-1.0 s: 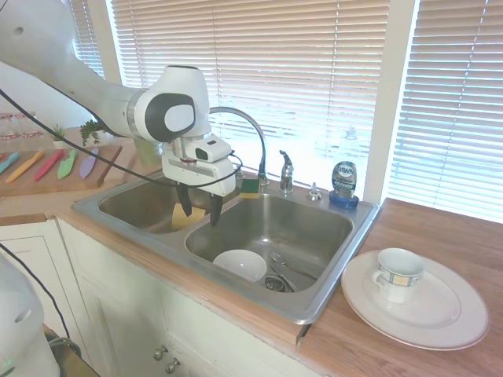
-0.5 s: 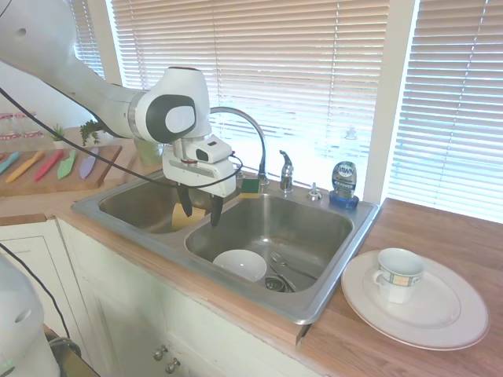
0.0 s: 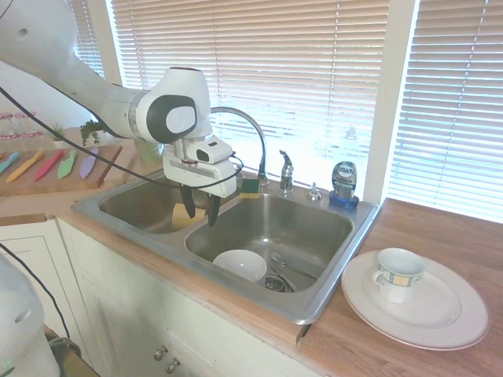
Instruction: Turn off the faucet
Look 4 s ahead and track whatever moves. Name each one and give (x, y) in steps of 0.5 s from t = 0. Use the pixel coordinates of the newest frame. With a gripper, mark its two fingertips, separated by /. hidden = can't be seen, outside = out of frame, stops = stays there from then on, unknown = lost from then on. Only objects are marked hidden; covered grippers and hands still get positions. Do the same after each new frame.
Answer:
gripper: (214, 222)/(194, 213) (212, 219)/(201, 214) (232, 195)/(227, 193) (260, 164)/(260, 164) (283, 141)/(283, 141) (285, 147)/(285, 147) (283, 148)/(283, 148) (278, 158)/(278, 158) (275, 159)/(275, 159)

